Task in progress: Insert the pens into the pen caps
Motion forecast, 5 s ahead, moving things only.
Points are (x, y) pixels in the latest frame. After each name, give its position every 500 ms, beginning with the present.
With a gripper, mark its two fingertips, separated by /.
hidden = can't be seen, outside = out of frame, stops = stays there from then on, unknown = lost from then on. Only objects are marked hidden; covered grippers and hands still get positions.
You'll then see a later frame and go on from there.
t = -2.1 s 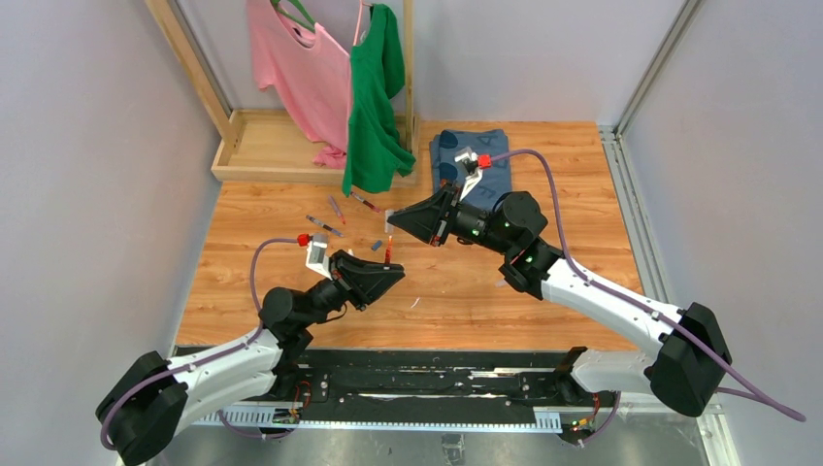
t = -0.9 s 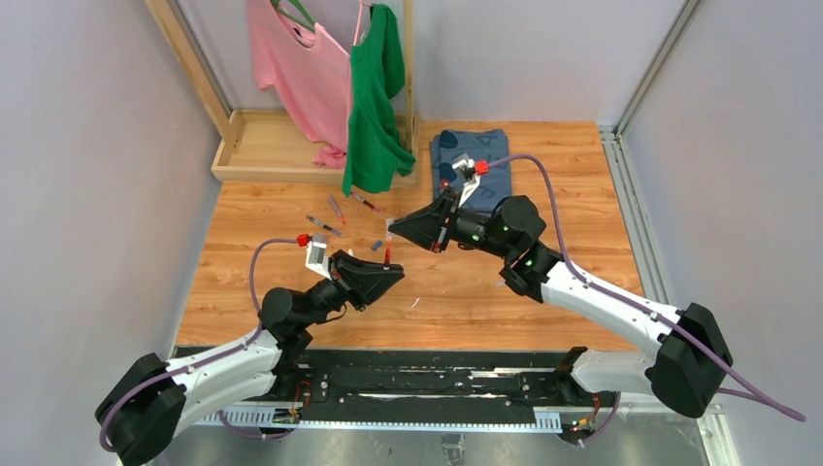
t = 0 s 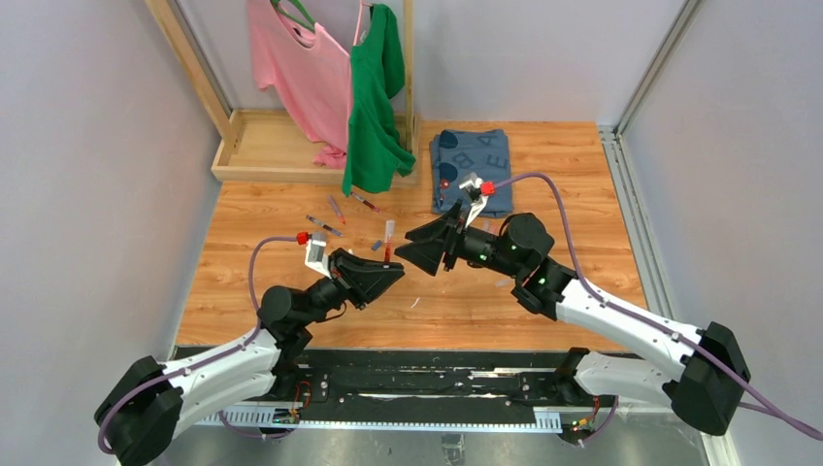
red pen: (387, 252) (388, 258) (390, 261) (391, 262) (395, 269) (396, 274) (397, 278) (395, 282) (394, 286) (394, 280) (417, 283)
clear pen cap: (390, 230) (392, 237) (392, 241) (392, 243) (397, 250) (400, 254) (401, 258) (398, 263) (396, 267) (403, 262) (424, 263)
robot's left gripper: (403, 268)/(403, 269) (404, 274)/(404, 276) (405, 278)/(405, 279) (405, 278)/(406, 279) (408, 282)/(409, 283) (410, 289)/(411, 290) (410, 292)/(410, 293) (408, 296)/(409, 297) (406, 302)/(407, 302) (405, 293)/(405, 295) (397, 264)/(402, 279)
robot's right gripper: (396, 248)/(405, 234) (395, 235)/(402, 217) (385, 239)/(387, 231) (387, 239)/(387, 236) (391, 245)/(392, 243) (394, 252)/(395, 250) (394, 257)/(395, 256) (391, 264)/(392, 262) (390, 270)/(391, 268) (394, 259)/(395, 257) (411, 253)/(413, 252)

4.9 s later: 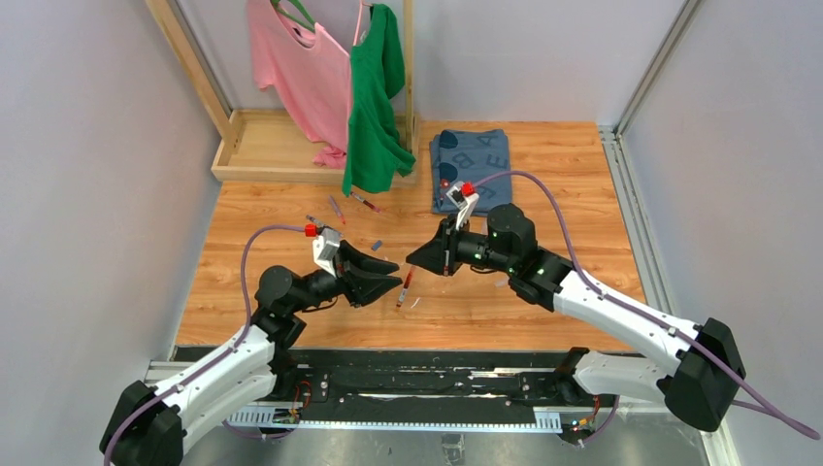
red pen: (405, 286) (497, 262) (547, 247) (540, 245) (531, 246) stops
clear pen cap: (413, 266) (499, 239) (545, 223) (536, 224) (526, 227) (526, 227) hidden hidden hidden (526, 227) (526, 227)
white marker pen: hidden hidden hidden hidden hidden (354, 268) (353, 268) (352, 269) (359, 269) (381, 268) (384, 260)
robot's left gripper: (398, 267)/(401, 278) (381, 252)/(398, 266) (377, 253)/(397, 265) (374, 254)/(395, 265) (351, 255)/(378, 257) (349, 254)/(369, 253) (349, 259)/(361, 258) (350, 262)/(358, 262) (358, 268)/(358, 268) (385, 263)/(385, 263) (384, 254)/(384, 254)
robot's right gripper: (408, 257)/(410, 255) (503, 213)/(506, 213) (551, 217)/(554, 217) (537, 222)/(549, 222) (542, 208)/(554, 209) (515, 220)/(524, 221) (512, 220)/(519, 221) (509, 223)/(516, 223) (490, 234)/(499, 233) (424, 276)/(434, 270) (388, 280)/(399, 271)

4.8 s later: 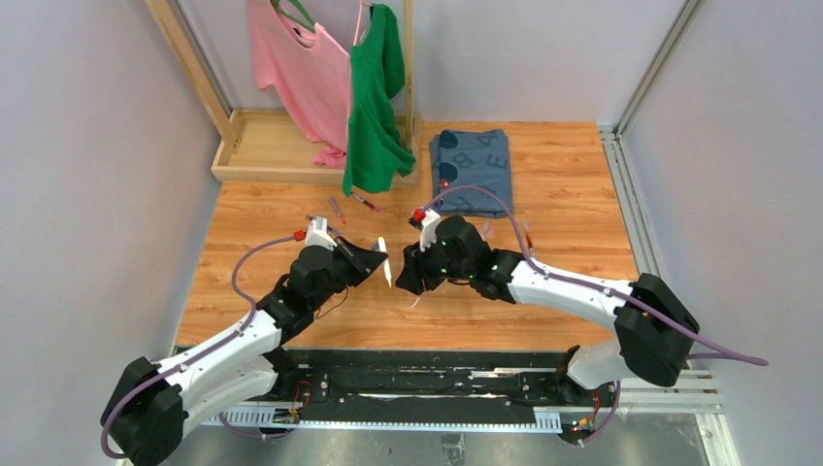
white marker pen: (385, 261) (382, 257) (383, 260) (405, 286) (427, 312) (432, 326) (435, 339) (435, 341) (429, 334) (389, 279) (357, 257)
robot's left gripper: (384, 254)/(384, 254) (383, 252)/(383, 252) (377, 256)/(386, 250) (358, 258)/(384, 258) (398, 286)/(414, 311) (418, 311)/(426, 341) (436, 326)/(439, 345) (440, 334)/(441, 341) (439, 337)/(440, 341) (399, 268)/(402, 271) (359, 254)/(362, 255)
robot's right gripper: (396, 282)/(407, 274) (384, 276)/(390, 271) (389, 277)/(390, 276) (423, 282)/(424, 281) (443, 326)/(443, 326) (450, 345)/(450, 344) (446, 347)/(446, 346) (447, 348)/(448, 348) (442, 325)/(449, 319) (446, 269)/(459, 261) (421, 263)/(433, 259)

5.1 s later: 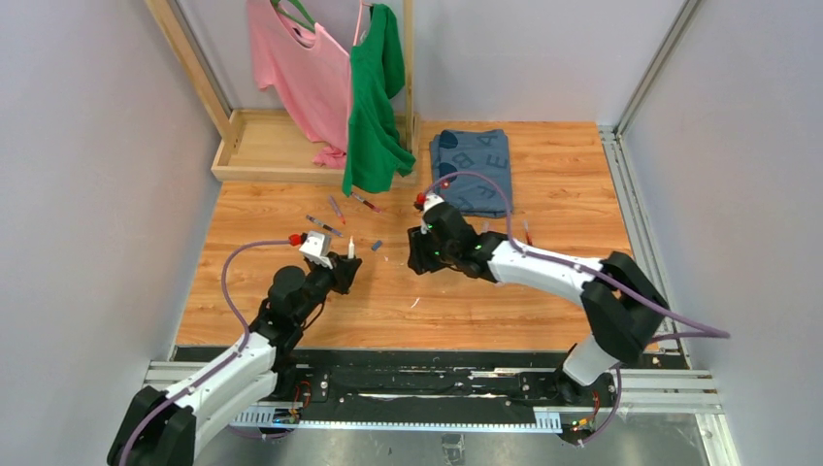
white marker pen: (351, 257) (337, 252) stops
robot's left gripper: (357, 257)/(360, 258) (345, 249)/(348, 250) stops
robot's right gripper: (409, 263)/(422, 258) (381, 255)/(396, 250) (374, 243)/(390, 239) (374, 239)/(385, 235) (382, 245)/(390, 242) (385, 254)/(395, 250) (385, 258)/(394, 255) (386, 257)/(394, 255) (388, 254)/(397, 252) (390, 252)/(395, 251) (413, 252)/(414, 252)

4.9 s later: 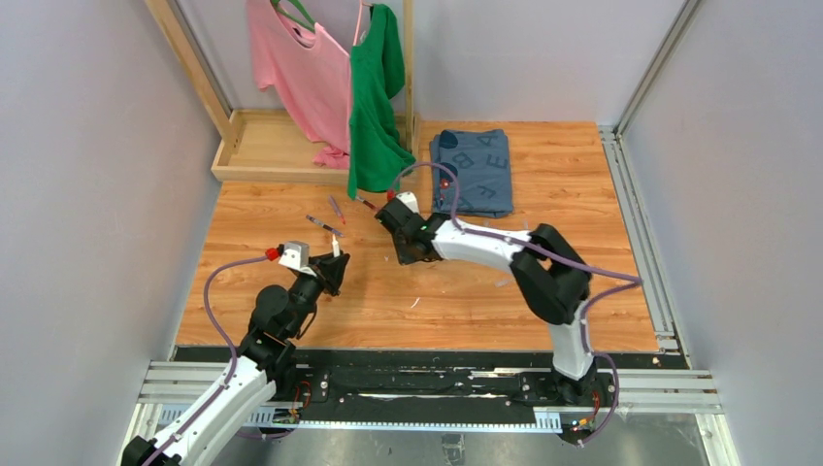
white marker pen: (337, 256) (352, 252) (374, 259) (388, 265) (390, 261) (391, 256) (391, 257) (389, 255) (386, 255) (384, 251) (384, 246)
blue pen cap: hidden hidden (423, 220) (416, 206) (405, 211) (398, 216) (397, 213) (393, 218) (390, 220) stops
robot's left gripper: (344, 252)/(347, 253) (362, 252)/(365, 253) (389, 259)/(390, 262) (402, 268)/(403, 271) (405, 265)/(405, 267) (404, 260)/(405, 262) (404, 260)/(405, 262) (403, 257)/(404, 260) (401, 256)/(402, 258) (398, 248)/(399, 250) (398, 243)/(400, 245)
robot's right gripper: (408, 255)/(409, 254) (445, 253)/(447, 253) (424, 220)/(425, 220) (415, 205)/(415, 204) (404, 212)/(404, 212) (398, 216)/(399, 215) (397, 211)/(398, 211) (393, 217)/(393, 216) (389, 221)/(390, 220) stops

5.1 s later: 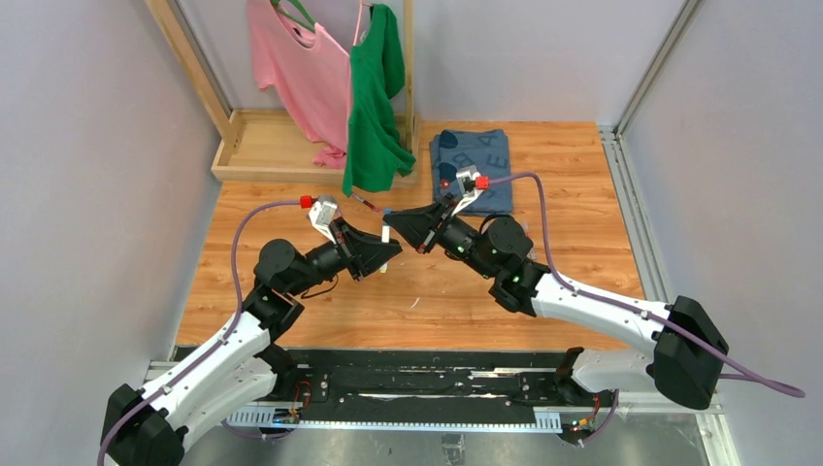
white marker pen: (385, 246) (387, 251) (390, 257) (394, 267) (396, 268) (396, 268) (395, 272) (394, 277) (394, 283) (393, 287) (392, 290)
blue pen cap: (387, 215) (392, 223) (396, 232) (402, 243) (403, 247) (403, 247) (401, 251) (400, 256) (399, 261) (398, 265) (397, 268)
robot's left gripper: (399, 243)/(400, 245) (398, 240)/(400, 242) (403, 255)/(404, 258) (409, 269)/(409, 272) (410, 271)/(410, 274) (410, 271)/(411, 274) (409, 271)/(410, 273) (408, 274)/(409, 277) (406, 284)/(407, 286) (406, 290)/(406, 292) (404, 293)/(405, 295)
robot's right gripper: (385, 216)/(386, 216) (382, 251)/(394, 237) (410, 250)/(419, 233) (404, 241)/(409, 223) (394, 240)/(397, 225) (391, 243)/(392, 240) (391, 245)/(392, 242) (390, 249)/(391, 247) (388, 261)/(389, 259) (387, 268)/(388, 266) (388, 275)/(388, 272)

